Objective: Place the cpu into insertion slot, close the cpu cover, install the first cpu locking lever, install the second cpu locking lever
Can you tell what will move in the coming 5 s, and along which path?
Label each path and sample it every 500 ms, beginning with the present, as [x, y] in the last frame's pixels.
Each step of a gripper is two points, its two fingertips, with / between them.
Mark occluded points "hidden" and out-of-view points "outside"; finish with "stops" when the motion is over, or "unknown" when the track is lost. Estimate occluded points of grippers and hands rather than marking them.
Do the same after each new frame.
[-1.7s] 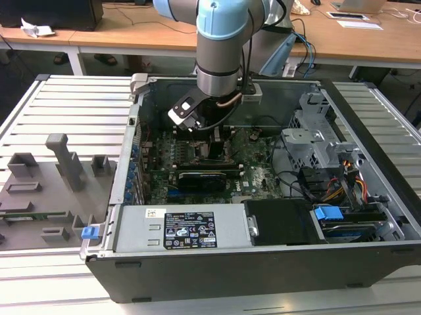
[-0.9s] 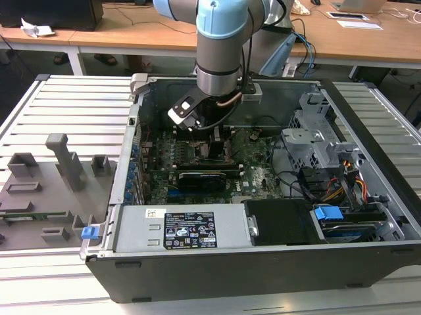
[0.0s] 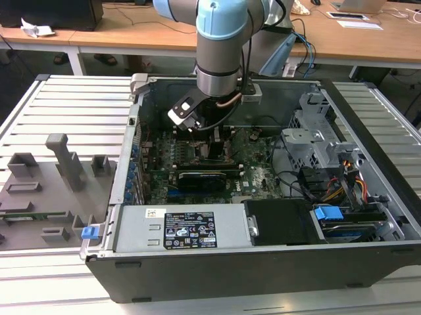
gripper: [213, 160]/[211, 147] [213, 161]/[211, 146] [213, 158]/[211, 144] [213, 153]/[212, 148] [213, 150]/[212, 150] stops

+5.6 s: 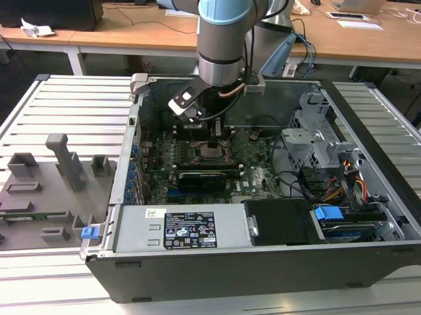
gripper: [213, 148]/[213, 148] [213, 147]/[213, 147] [213, 147]/[213, 146] [213, 145]/[213, 145] [213, 143]/[213, 142] [214, 138]/[214, 138] [215, 131]/[215, 131] [222, 133]/[222, 132] [238, 132]/[238, 132] [241, 132]/[241, 132] [245, 133]/[245, 132]

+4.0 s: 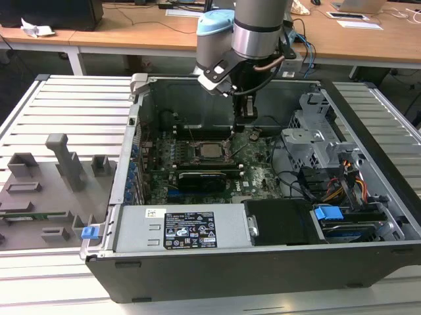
metal cpu socket cover: [234, 144] [234, 144] [234, 144] [234, 144] [234, 144] [234, 144] [234, 144] [232, 143] [228, 142] [224, 143] [215, 149]
gripper: [238, 132]/[238, 132] [241, 132]/[241, 132] [245, 133]/[245, 132] [248, 132]/[248, 132] [250, 133]/[250, 133] [253, 133]/[253, 133] [254, 137]/[254, 136] [248, 137]/[248, 137] [240, 139]/[240, 138] [236, 140]/[235, 140] [230, 141]/[230, 141]

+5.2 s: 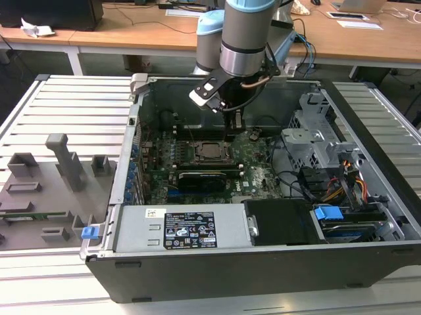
gripper: [229, 141]/[229, 141] [225, 143]/[225, 142] [220, 142]/[220, 142] [217, 142]/[217, 142] [214, 142]/[214, 142] [213, 142]/[213, 142] [213, 142]/[213, 141] [213, 138]/[213, 138] [214, 134]/[214, 134] stops

